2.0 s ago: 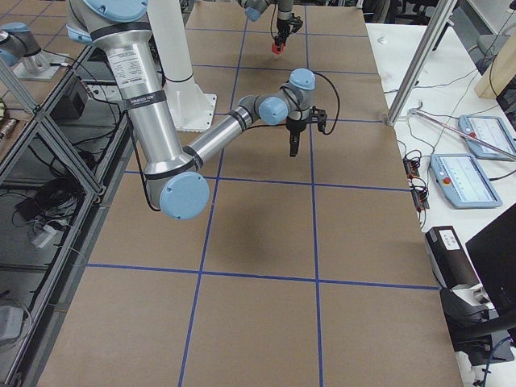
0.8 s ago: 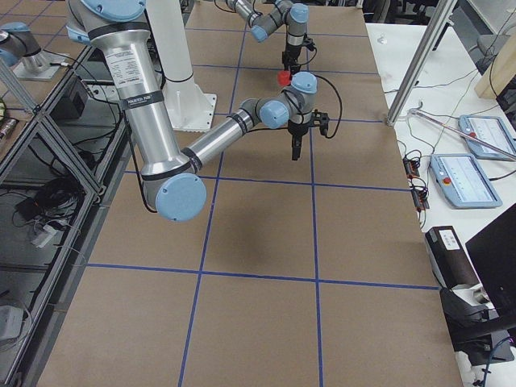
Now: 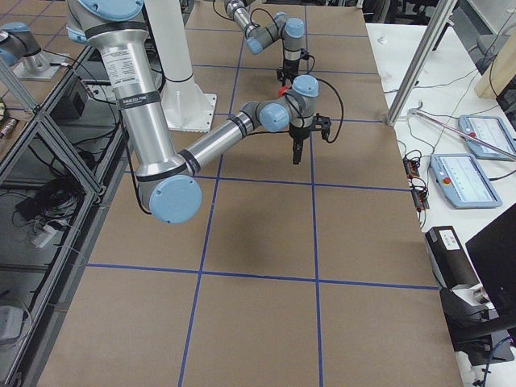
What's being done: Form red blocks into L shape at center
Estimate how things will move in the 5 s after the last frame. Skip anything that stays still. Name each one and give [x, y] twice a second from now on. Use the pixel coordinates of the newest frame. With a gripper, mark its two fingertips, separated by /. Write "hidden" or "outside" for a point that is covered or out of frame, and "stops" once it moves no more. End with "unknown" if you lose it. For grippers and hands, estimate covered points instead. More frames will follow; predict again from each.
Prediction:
red block: [284, 93] [285, 95] [287, 98] [287, 100] [288, 101] [288, 103] stops
robot's left gripper: [284, 88]/[293, 91] [285, 92]/[295, 95] [284, 94]/[294, 95] [285, 97]/[295, 97] [285, 98]/[295, 99] [285, 98]/[295, 99] [285, 98]/[295, 99] [285, 100]/[295, 100] stops
robot's right gripper: [297, 146]/[296, 163] [297, 150]/[296, 167] [297, 153]/[295, 170] stops

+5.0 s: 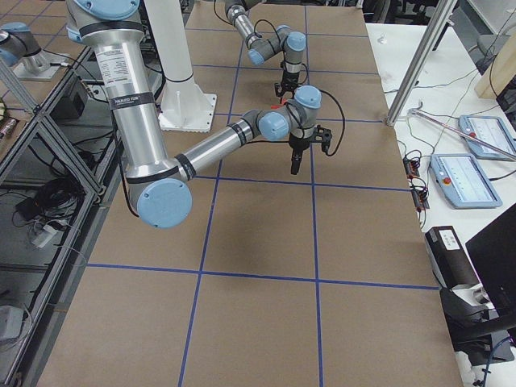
robot's left gripper: [282, 102]/[292, 102] [281, 102]/[291, 103] [281, 102]/[291, 103] [278, 100]/[295, 101] [276, 96]/[293, 98] [275, 72]/[291, 75] [280, 36]/[293, 41] [288, 10]/[295, 16] outside/[296, 2] outside outside
robot's right gripper: [296, 156]/[294, 173] [296, 156]/[294, 173] [296, 156]/[294, 173] [296, 155]/[293, 173] [296, 155]/[293, 173] [297, 155]/[294, 172] [305, 154]/[303, 173] [308, 168]/[308, 190] [309, 194]/[312, 219] [312, 199]/[316, 224] [310, 202]/[314, 227]

